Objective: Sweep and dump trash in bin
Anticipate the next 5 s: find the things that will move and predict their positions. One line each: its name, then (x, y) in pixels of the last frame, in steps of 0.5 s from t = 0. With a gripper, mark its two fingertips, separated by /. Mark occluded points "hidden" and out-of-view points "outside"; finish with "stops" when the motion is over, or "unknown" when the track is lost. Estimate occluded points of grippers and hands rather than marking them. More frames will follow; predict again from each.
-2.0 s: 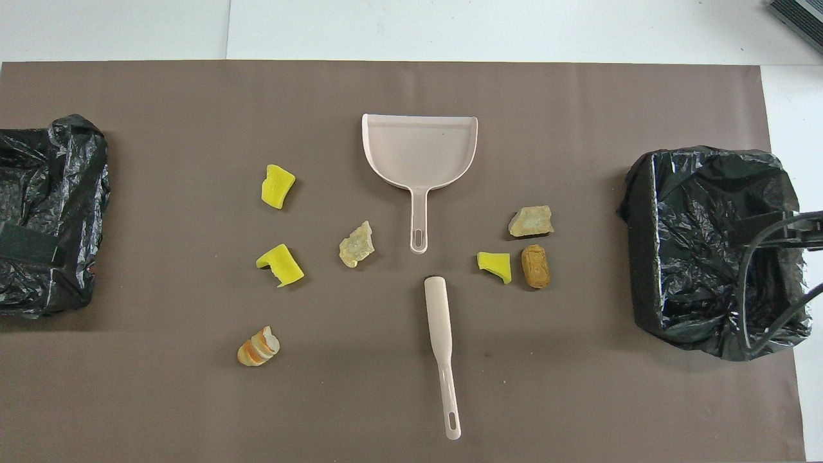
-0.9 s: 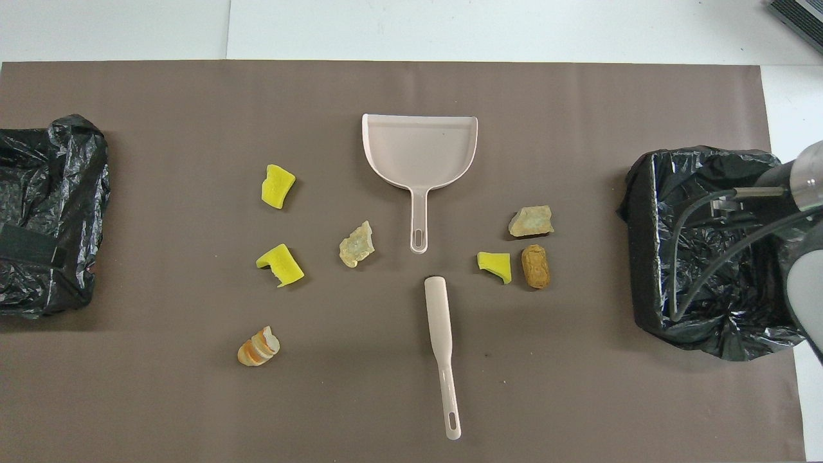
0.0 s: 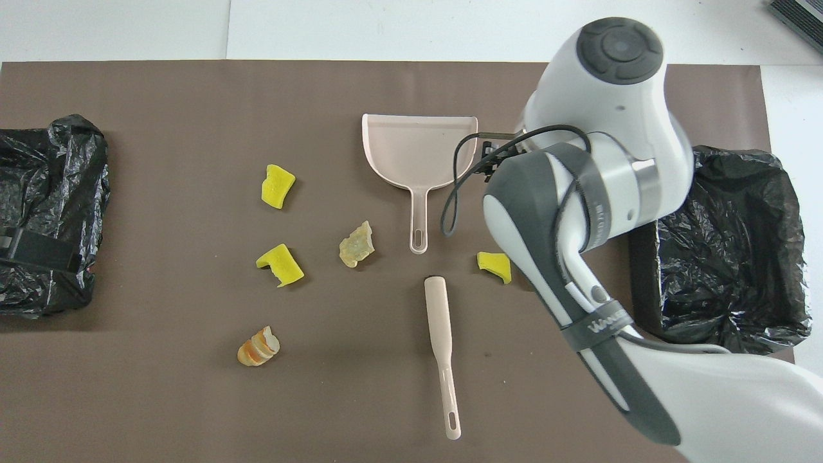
beige dustpan: (419, 167) (419, 167) (419, 167) (419, 167) (417, 171) (423, 169) (439, 137) (484, 124) (501, 140) (502, 143) (503, 150)
beige hand brush: (442, 356) (442, 356) (442, 356) (442, 356) (442, 356) (442, 356) (442, 356) (442, 356) (442, 356) (437, 349) (409, 318)
robot's left gripper: (70, 263)/outside (202, 288)/(128, 270) (267, 307)/(197, 290) (263, 308)/(193, 292) (270, 320)/(204, 305) (325, 321)/(262, 313) (398, 359)/(340, 354) (464, 387)/(412, 384) (465, 389)/(424, 386) (449, 381)/(436, 380) (417, 331)/(404, 333)
robot's right gripper: (541, 182)/(486, 175) (470, 204)/(419, 199) (456, 220)/(407, 220) (454, 223)/(406, 225) (446, 224)/(412, 227) (444, 225)/(428, 226) (480, 196)/(464, 202) (566, 175)/(553, 186) (577, 178)/(568, 192) (578, 178)/(570, 192) (584, 176)/(576, 191)

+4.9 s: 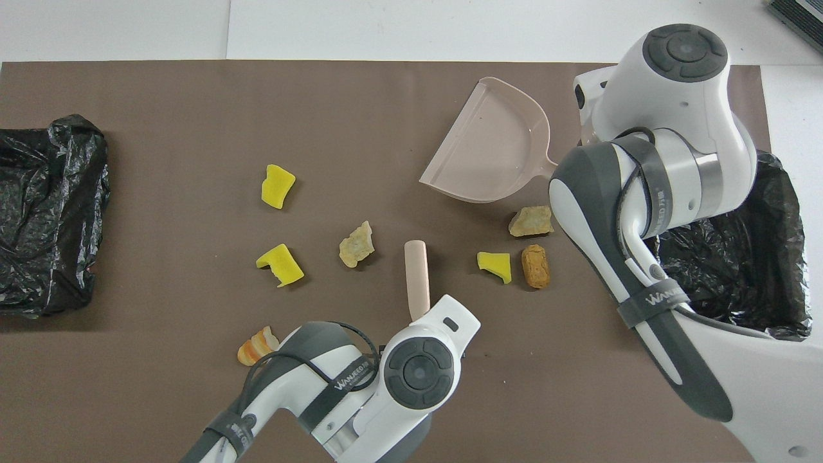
beige dustpan: (504, 144) (500, 170) (482, 223) (452, 250) (418, 275) (400, 284) stops
beige hand brush: (420, 324) (368, 295) (326, 304) (284, 335) (242, 362) (225, 352) (236, 330) (283, 326) (340, 334) (323, 356) (253, 401)
L-shaped yellow sponge piece: (280, 265) (280, 265) (266, 267) hidden (235, 279) (239, 280) (251, 273) (300, 269) (367, 281) (402, 294) (404, 295)
ragged pastry piece: (356, 244) (339, 247) hidden hidden hidden (278, 292) (281, 293) (313, 295) hidden (370, 315) (370, 315)
robot's left gripper: (430, 344)/(416, 345) (380, 318)/(367, 321) (342, 327)/(328, 331) (308, 360)/(292, 365) (264, 382)/(249, 389) (236, 373)/(221, 381) (250, 352)/(236, 358) (285, 347)/(270, 348) (349, 361)/(335, 361) (332, 382)/(316, 382) (264, 426)/(248, 430)
robot's right gripper: (582, 177)/(573, 191) (580, 189)/(575, 204) (561, 223)/(559, 239) (526, 251)/(525, 267) (488, 269)/(488, 285) (472, 280)/(471, 296) stops

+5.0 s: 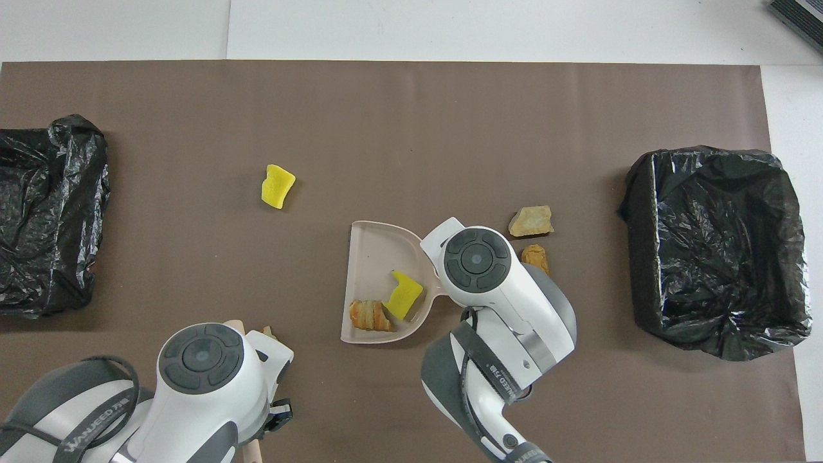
beige hand brush: (247, 405) (255, 400) (298, 355) (353, 337) (356, 325) (291, 263) (232, 210) (233, 203) (271, 240) (322, 294) (334, 313)
yellow sponge chunk: (276, 185) (276, 185) (276, 185) (276, 185) (276, 185) (276, 185) (276, 185) (280, 190) (315, 225) (364, 274) (379, 289)
L-shaped yellow sponge piece: (404, 295) (404, 295) (404, 295) (410, 293) (413, 293) (413, 293) (416, 298) (414, 303) (412, 311) (411, 320) (410, 323)
ragged pastry piece: (370, 315) (370, 315) (370, 315) (385, 307) (388, 305) (388, 305) (391, 310) (388, 315) (386, 319) stops
striped croissant piece: (259, 346) (260, 345) (306, 312) (367, 277) (382, 269) (382, 269) (385, 273) (385, 278) (391, 283) (400, 289) (404, 291)
robot's left gripper: (260, 429)/(244, 434) (264, 431)/(250, 439) (313, 373)/(300, 381) (373, 358)/(359, 361) (374, 352)/(360, 355) (301, 295)/(287, 294) (229, 236)/(216, 232) (219, 221)/(208, 215) (258, 266)/(248, 258) (321, 332)/(310, 325) (339, 338)/(326, 334)
robot's right gripper: (474, 279)/(472, 295) (474, 280)/(473, 296) (474, 280)/(473, 296) (474, 280)/(473, 296) (474, 280)/(473, 296) (474, 280)/(473, 296) (479, 288)/(477, 304) (476, 296)/(473, 312) (475, 304)/(472, 320) stops

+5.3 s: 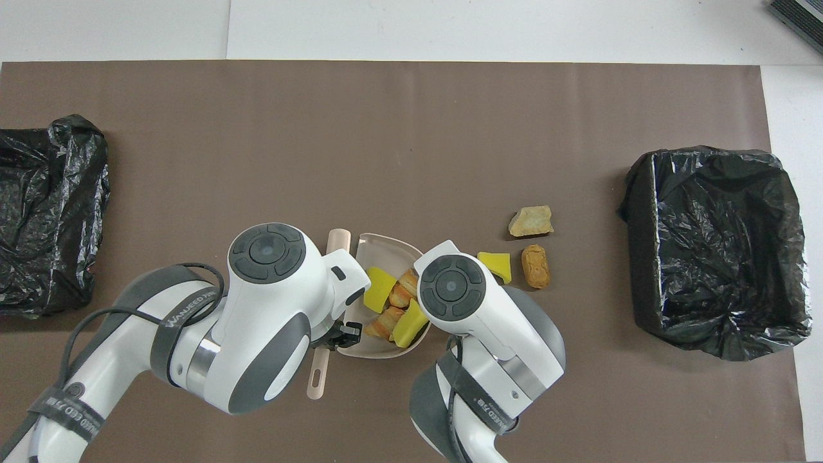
beige dustpan: (395, 298) (421, 261) (561, 214) (718, 211) (806, 227) (822, 232) (822, 234) (822, 242) (822, 234) (822, 222) (776, 195)
beige hand brush: (328, 314) (308, 345) (352, 383) (377, 407) (384, 414) stops
yellow sponge chunk: (378, 288) (402, 252) (531, 204) (680, 201) (763, 217) (755, 226) (716, 233) (724, 229) (720, 227) stops
L-shaped yellow sponge piece: (410, 323) (433, 293) (574, 251) (732, 248) (811, 265) (815, 270) (802, 268) (801, 276) (777, 280) (762, 284) (763, 287)
ragged pastry piece: (385, 323) (405, 290) (534, 249) (685, 246) (771, 259) (778, 262) (764, 262) (758, 271) (746, 267) (739, 264) (739, 264)
striped croissant piece: (404, 291) (431, 255) (565, 211) (717, 205) (800, 218) (799, 223) (774, 221) (783, 230) (752, 227) (733, 225) (733, 225)
robot's left gripper: (333, 342)/(318, 340) (315, 373)/(300, 373) (358, 412)/(343, 412) (391, 447)/(377, 447) (392, 449)/(378, 450) (400, 450)/(371, 450) (400, 409)/(347, 408) (320, 318)/(257, 312) (177, 283)/(100, 268) (117, 258)/(33, 247) (79, 252)/outside
robot's right gripper: (476, 304)/(473, 320) (505, 281)/(500, 298) (647, 237)/(641, 256) outside outside outside outside outside outside outside outside

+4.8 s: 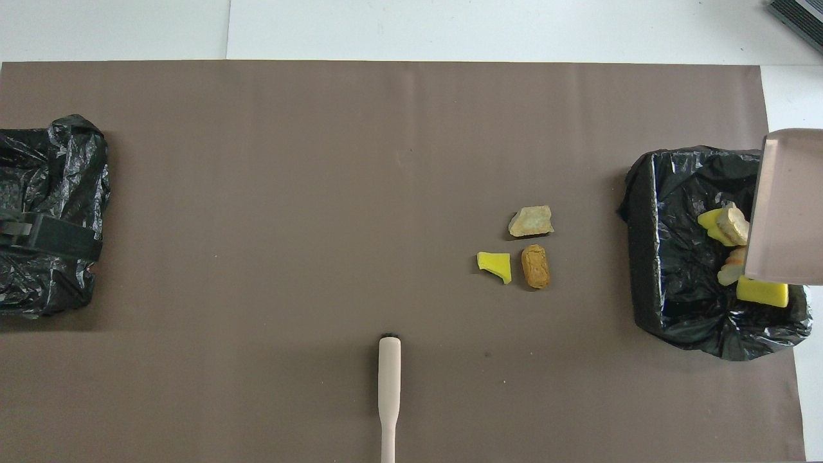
beige dustpan: (822, 210) (691, 168) (549, 183) (445, 184) (392, 184) (383, 181) stops
robot's left gripper: (92, 250)/(8, 241) (74, 253)/outside (73, 258)/outside (71, 263)/outside (71, 263)/outside (71, 263)/outside (72, 262)/outside (94, 226)/(13, 213) (232, 196)/(166, 182) (351, 198)/(296, 189) (388, 212)/(340, 207)
robot's right gripper: outside (791, 229)/(772, 245) (581, 264)/(560, 267) (440, 259)/(422, 256) (387, 245)/(370, 243) (385, 245)/(369, 244) (408, 249)/(360, 248) (456, 319)/(395, 321) (431, 420)/(375, 421) (413, 450)/(362, 449) outside/(364, 461)

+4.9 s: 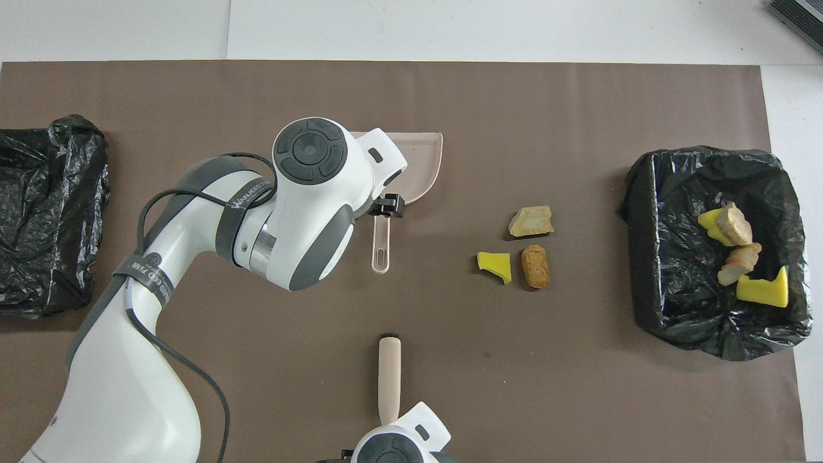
beige dustpan: (383, 184) (383, 184) (378, 179) (368, 176) (364, 217) (379, 254) (379, 264) (378, 269) (379, 259) stops
beige hand brush: (388, 414) (390, 414) (408, 401) (515, 352) (588, 296) (562, 293) (503, 309) (451, 324) (522, 275) (523, 250) (445, 293)
small yellow sponge piece: (495, 265) (495, 265) (495, 265) (495, 265) (495, 265) (495, 265) (445, 260) (396, 256) (391, 238) (383, 229) (383, 232)
tan stone-like chunk: (531, 221) (531, 221) (531, 221) (531, 221) (531, 221) (525, 221) (501, 230) (474, 235) (474, 237) (465, 235) (410, 275)
brown oval nugget: (535, 266) (535, 266) (535, 266) (535, 266) (535, 266) (528, 267) hidden hidden (400, 271) (396, 260) (378, 275)
robot's left gripper: (385, 209)/(336, 203) (402, 223)/(356, 220) (381, 217)/(365, 216) (348, 221)/(333, 214) (319, 247)/(310, 232) (328, 278)/(322, 262) (340, 287)/(335, 271) (335, 291)/(330, 275) (328, 281)/(323, 265) stops
robot's right gripper: (413, 460)/(363, 457) outside (410, 449)/(395, 447) (526, 408)/(510, 408) (613, 333)/(597, 336) (583, 325)/(569, 328) (510, 348)/(497, 351) (462, 366)/(449, 368) (553, 313)/(538, 318) (547, 279)/(535, 285) (459, 330)/(447, 334)

